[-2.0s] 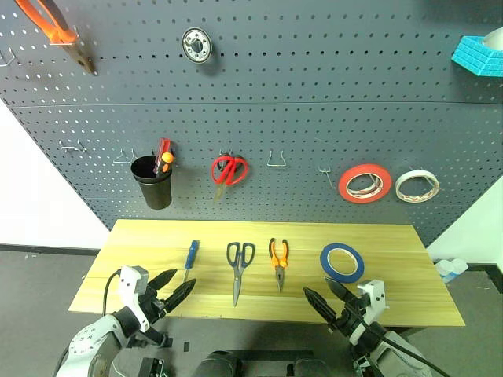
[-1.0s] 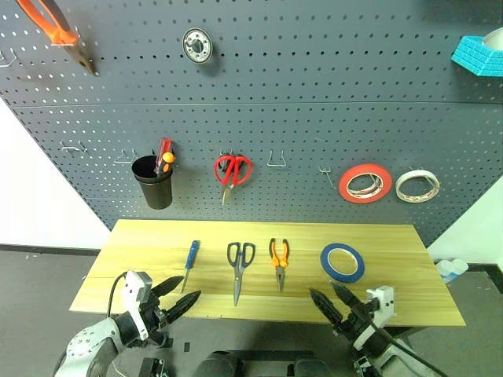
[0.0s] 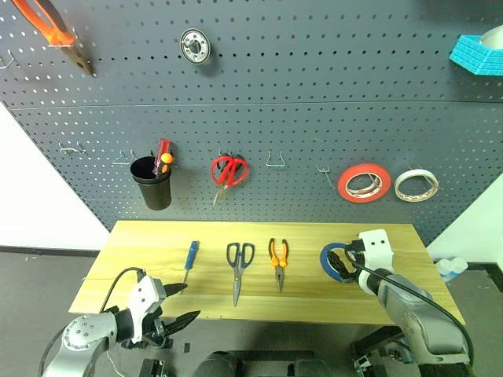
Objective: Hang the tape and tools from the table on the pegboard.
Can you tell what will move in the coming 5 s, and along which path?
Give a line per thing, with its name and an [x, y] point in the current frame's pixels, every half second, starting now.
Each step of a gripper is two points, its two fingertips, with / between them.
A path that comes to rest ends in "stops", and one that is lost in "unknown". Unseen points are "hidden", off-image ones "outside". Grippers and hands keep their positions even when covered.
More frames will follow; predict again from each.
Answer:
blue tape roll: [342, 262] [334, 258] [334, 256] [335, 254] [336, 251] [336, 249] stops
small orange and black pliers: [279, 263] [272, 262] [272, 260] [273, 258] [273, 254] [273, 253] stops
dark-handled scissors: [239, 268] [233, 268] [233, 266] [233, 264] [233, 261] [233, 259] stops
left gripper: [188, 284]/[201, 311] [205, 252]/[218, 275] [208, 248]/[221, 271] [208, 251]/[221, 275] [210, 254]/[222, 279] [233, 262]/[247, 288] [236, 264]/[250, 289] [233, 265]/[247, 291] [228, 268]/[243, 294] stops
right gripper: [327, 251]/[352, 246] [315, 254]/[338, 246] [307, 254]/[329, 245] [297, 254]/[319, 245] [288, 255]/[310, 244] [288, 253]/[310, 243] [291, 250]/[313, 241] [295, 247]/[318, 240] [293, 247]/[317, 241] [299, 247]/[325, 242] [299, 250]/[325, 245]

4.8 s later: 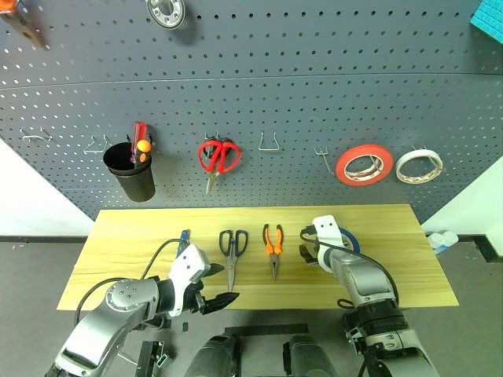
blue tape roll: [338, 246] [337, 246] [329, 249] [335, 245] [345, 243] [344, 250] [337, 237] [339, 199] [330, 185] [320, 178] [317, 179]
left gripper: [225, 267]/[240, 294] [224, 266]/[240, 293] [224, 266]/[240, 293] [224, 253]/[240, 278] [224, 240]/[240, 265] [222, 238]/[237, 262] [223, 236]/[237, 260] [225, 235]/[238, 259] [227, 236]/[240, 260] [227, 235]/[241, 260] [223, 225]/[238, 249]
right gripper: [299, 246]/[325, 242] [299, 255]/[325, 250] [308, 256]/[317, 252] [315, 252]/[322, 248] [322, 249]/[330, 246] [325, 258]/[332, 254] [317, 250]/[326, 245] [315, 212]/[326, 207] [306, 198]/[317, 193] [296, 191]/[307, 186] [294, 191]/[305, 186]

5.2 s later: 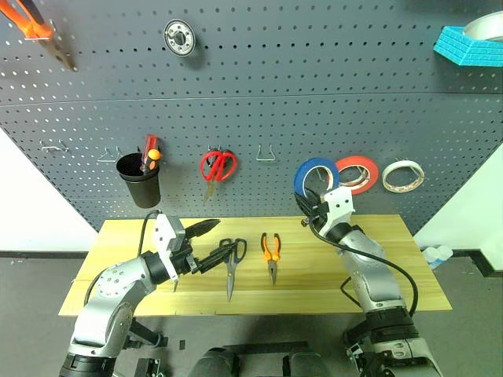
blue tape roll: [317, 181] [316, 177] [315, 177] [314, 177] [314, 181] [316, 181] [324, 182] [326, 176] [330, 164] [332, 157] [332, 155]
small orange and black pliers: [271, 258] [271, 258] [271, 258] [271, 258] [271, 258] [272, 258] [275, 258] [276, 253] [275, 243] [274, 238] [273, 237]
dark-handled scissors: [231, 263] [231, 263] [231, 263] [231, 263] [231, 263] [232, 263] [235, 262] [234, 258] [233, 249] [232, 244] [231, 242]
left gripper: [220, 220]/[237, 243] [218, 217]/[237, 239] [218, 217]/[237, 239] [219, 218]/[237, 240] [219, 218]/[237, 240] [217, 222]/[235, 244] [216, 231]/[233, 254] [213, 244]/[231, 267] [208, 253]/[229, 276] [201, 260]/[223, 282] [194, 267]/[217, 287]
right gripper: [294, 192]/[305, 188] [294, 188]/[305, 184] [293, 188]/[304, 184] [292, 188]/[303, 184] [285, 192]/[313, 181] [286, 199]/[313, 186] [281, 220]/[309, 208] [261, 236]/[286, 221] [253, 236]/[279, 223] [254, 235]/[281, 225] [258, 236]/[283, 229]

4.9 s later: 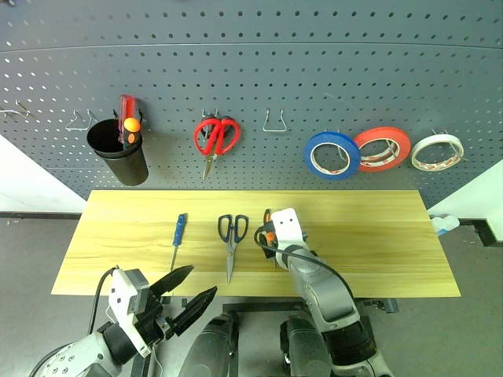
blue tape roll: [332, 156] [332, 153] [331, 151] [329, 149] [328, 148] [327, 148] [327, 148] [321, 152] [321, 160] [317, 166] [317, 169]
small orange and black pliers: [273, 237] [271, 237] [269, 236] [267, 235] [265, 234] [264, 233] [262, 225] [270, 219] [279, 219] [291, 198] [292, 180]
dark-handled scissors: [231, 242] [229, 241] [227, 240] [226, 240] [225, 240] [224, 240] [224, 240] [224, 242] [228, 247] [229, 252] [230, 254]
left gripper: [194, 266]/[217, 287] [194, 268]/[217, 288] [193, 269]/[219, 288] [193, 272]/[219, 292] [193, 275]/[219, 295] [194, 273]/[221, 291] [196, 254]/[221, 273] [196, 239]/[219, 257] [196, 237]/[218, 256] [189, 233]/[211, 255] [187, 228]/[209, 250]
right gripper: [259, 236]/[284, 229] [257, 236]/[281, 230] [256, 237]/[278, 234] [258, 237]/[274, 234] [260, 237]/[270, 234] [261, 236]/[269, 234] [259, 228]/[267, 225] [266, 224]/[276, 219] [274, 225]/[285, 219] [285, 204]/[298, 198] [284, 187]/[301, 179]

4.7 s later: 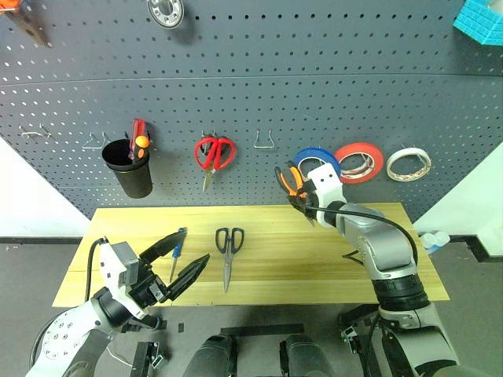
blue tape roll: [317, 168] [317, 170] [316, 172] [314, 170] [316, 163] [320, 156] [324, 148] [323, 144] [318, 143] stops
small orange and black pliers: [295, 192] [291, 172] [283, 148] [263, 105] [262, 83] [264, 83] [265, 83] [265, 90] [264, 103] [263, 107] [263, 109]
dark-handled scissors: [229, 254] [231, 254] [232, 254] [231, 252] [230, 247] [230, 239] [230, 232] [228, 229] stops
left gripper: [187, 231]/[210, 254] [187, 226]/[209, 248] [186, 223]/[208, 244] [187, 226]/[209, 247] [184, 229]/[207, 251] [164, 211]/[192, 231] [145, 193]/[177, 210] [136, 183]/[171, 199] [137, 182]/[171, 197] [145, 181]/[177, 197] [152, 178]/[184, 195]
right gripper: [288, 198]/[303, 191] [282, 180]/[300, 171] [271, 155]/[293, 145] [249, 110]/[274, 103] [247, 86]/[273, 80] [249, 86]/[273, 81] [251, 87]/[274, 81] [249, 88]/[277, 82] [243, 90]/[283, 84] [245, 88]/[286, 78] [257, 102]/[292, 88]

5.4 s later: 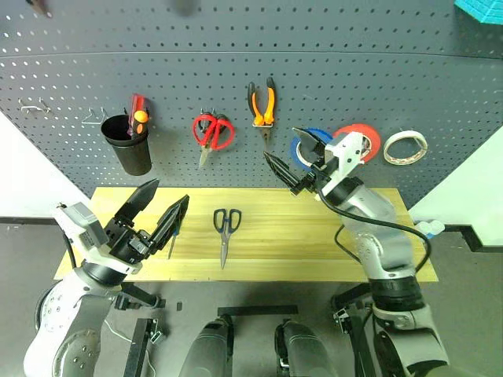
blue tape roll: [315, 150] [307, 165] [304, 167] [304, 167] [304, 168] [304, 168] [304, 168] [303, 165] stops
small orange and black pliers: [263, 115] [260, 133] [257, 136] [257, 137] [257, 137] [257, 137] [257, 137] [256, 134] stops
dark-handled scissors: [226, 232] [226, 246] [225, 248] [225, 249] [225, 249] [225, 249] [225, 249] [224, 247] [228, 242] stops
left gripper: [159, 178]/[189, 195] [169, 201]/[196, 207] [181, 225]/[205, 229] [195, 237]/[220, 240] [197, 244]/[220, 247] [201, 249]/[226, 252] [205, 252]/[229, 254] [206, 251]/[227, 252] [219, 247]/[229, 248] stops
right gripper: [264, 152]/[292, 128] [262, 190]/[282, 159] [270, 229]/[281, 189] [278, 236]/[289, 196] [284, 246]/[294, 205] [284, 249]/[294, 207] [285, 255]/[296, 212] [288, 262]/[299, 218] stops

